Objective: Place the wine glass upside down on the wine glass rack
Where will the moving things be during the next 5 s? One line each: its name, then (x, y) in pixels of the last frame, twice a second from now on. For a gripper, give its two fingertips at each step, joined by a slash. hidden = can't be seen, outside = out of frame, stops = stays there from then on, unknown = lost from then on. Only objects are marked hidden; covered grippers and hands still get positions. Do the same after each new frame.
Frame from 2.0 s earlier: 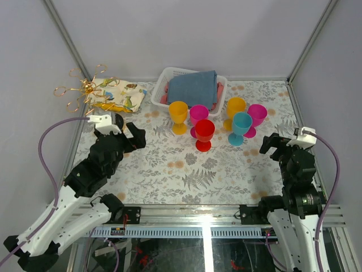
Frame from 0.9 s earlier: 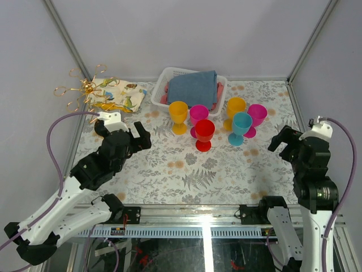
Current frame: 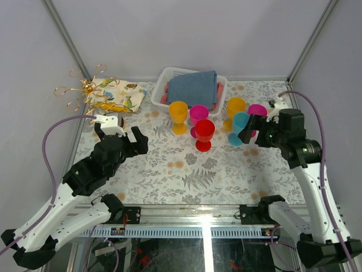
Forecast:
robot's left gripper: (125, 140)/(147, 137) (120, 141)/(142, 138) (118, 141)/(139, 138) (117, 142)/(138, 138) (117, 142)/(139, 139) (118, 142)/(139, 139) (118, 142)/(140, 139) (118, 142)/(140, 139) (118, 142)/(140, 139) (117, 142)/(138, 138) (115, 142)/(137, 138)
robot's right gripper: (239, 135)/(258, 137) (212, 132)/(231, 131) (202, 116)/(222, 116) (205, 116)/(225, 113) (193, 123)/(212, 118) (192, 123)/(211, 118) (192, 125)/(210, 119) (193, 131)/(211, 125) (196, 137)/(214, 131) (199, 139)/(214, 134) (199, 146)/(214, 140)

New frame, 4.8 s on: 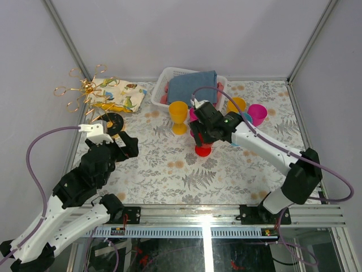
red wine glass: (205, 139) (204, 144) (200, 144) (202, 142) (207, 141) (209, 139) (207, 139) (205, 140) (205, 141) (200, 143) (201, 154)
robot's left gripper: (115, 142)/(137, 138) (117, 141)/(138, 137) (120, 141)/(141, 138) (140, 140)/(158, 138) (166, 155)/(186, 160) (168, 151)/(184, 153) (173, 149)/(186, 150) (175, 147)/(181, 148) (177, 145)/(177, 145) (173, 143)/(173, 143) (172, 147)/(172, 147)
robot's right gripper: (199, 143)/(214, 136) (200, 148)/(214, 141) (195, 148)/(209, 142) (196, 146)/(209, 141) (201, 145)/(214, 141) (207, 142)/(219, 138) (206, 144)/(217, 140) (204, 145)/(214, 141) (203, 146)/(214, 141) (210, 147)/(223, 142) (229, 141)/(248, 135)

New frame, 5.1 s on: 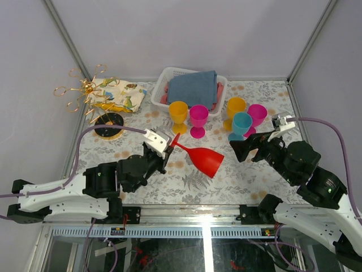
red wine glass: (202, 158) (210, 179) (205, 178) (205, 179) (199, 173) (197, 176) (196, 184) (194, 188) (183, 187) (185, 180) (184, 173)
robot's left gripper: (173, 147)/(173, 147) (185, 160)/(185, 160) (183, 163)/(184, 163) (184, 162)/(184, 163) (177, 149)/(177, 149) (178, 153)/(178, 153) (182, 158)/(182, 158) (181, 160)/(181, 161) (180, 155)/(181, 159) (167, 137)/(179, 154) (155, 136)/(172, 150)
robot's right gripper: (230, 140)/(250, 134) (219, 148)/(237, 136) (216, 153)/(233, 140) (215, 155)/(231, 141) (206, 163)/(219, 147) (195, 162)/(201, 141) (190, 159)/(192, 144) (188, 158)/(188, 154) (189, 158)/(189, 158) (196, 153)/(196, 153) (200, 150)/(200, 150)

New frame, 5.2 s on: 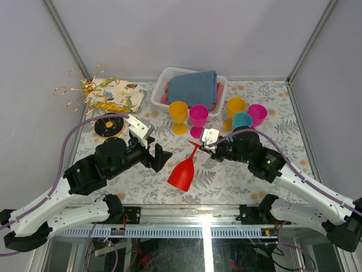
red wine glass: (184, 171) (182, 163) (180, 161) (178, 159) (177, 159) (175, 160) (174, 159) (167, 158) (146, 154) (123, 141) (111, 130)
robot's left gripper: (156, 140)/(172, 152) (158, 142)/(174, 153) (160, 142)/(175, 151) (172, 144)/(183, 151) (183, 145)/(189, 150) (187, 144)/(187, 145) (186, 143)/(186, 143) (180, 142)/(180, 142) (151, 137)/(151, 137) (127, 122)/(128, 123) (108, 109)/(109, 109)
robot's right gripper: (200, 147)/(200, 147) (198, 140)/(198, 140) (195, 140)/(195, 140) (194, 136)/(194, 136) (192, 137)/(192, 137) (193, 138)/(193, 138) (192, 138)/(193, 136) (186, 141)/(193, 127) (189, 144)/(196, 130) (182, 145)/(191, 133) (164, 137)/(171, 125)

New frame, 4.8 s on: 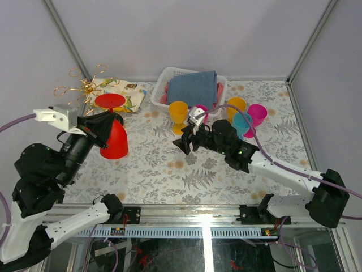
red wine glass: (113, 130) (108, 130) (100, 128) (94, 131) stops
robot's left gripper: (113, 111)/(114, 111) (108, 111)/(109, 112) (98, 108)/(99, 109) (91, 112)/(92, 112) (89, 113)/(90, 114) (89, 113)/(90, 113) (91, 113)/(92, 113) stops
robot's right gripper: (173, 142)/(181, 130) (158, 133)/(166, 123) (130, 108)/(139, 102) (108, 99)/(120, 102) (119, 88)/(126, 93) (140, 80)/(157, 78) (151, 83)/(168, 80) (118, 95)/(128, 99) (105, 93)/(112, 98) (102, 94)/(106, 97) (100, 99)/(100, 100)

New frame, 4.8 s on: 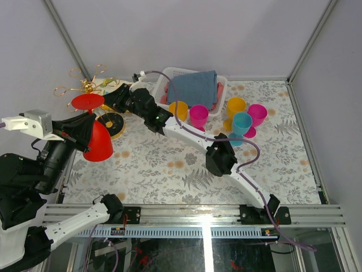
red wine glass: (95, 131) (94, 132) (94, 133) (99, 136) (106, 139) (111, 142) (115, 145) (123, 147) (132, 148) (141, 149) (149, 138)
gold wine glass rack: (97, 104) (101, 103) (112, 101) (130, 100) (143, 99) (148, 99) stops
robot's left gripper: (93, 112)/(94, 112) (92, 112)/(93, 112) (90, 113)/(90, 113) (99, 117)/(99, 118) (107, 120)/(108, 120) (111, 123)/(112, 123) (117, 127)/(118, 127) (131, 132)/(131, 132) (142, 132)/(143, 133) (143, 136)/(143, 136) (151, 125)/(152, 126)
robot's right gripper: (99, 98)/(101, 100) (101, 100)/(101, 100) (114, 100)/(114, 100) (136, 98)/(136, 98) (146, 96)/(149, 98) (149, 83)/(161, 89) (160, 89)/(177, 90) (180, 107)/(199, 102) (190, 118)/(209, 112) (193, 124)/(212, 118) (201, 129)/(221, 122)

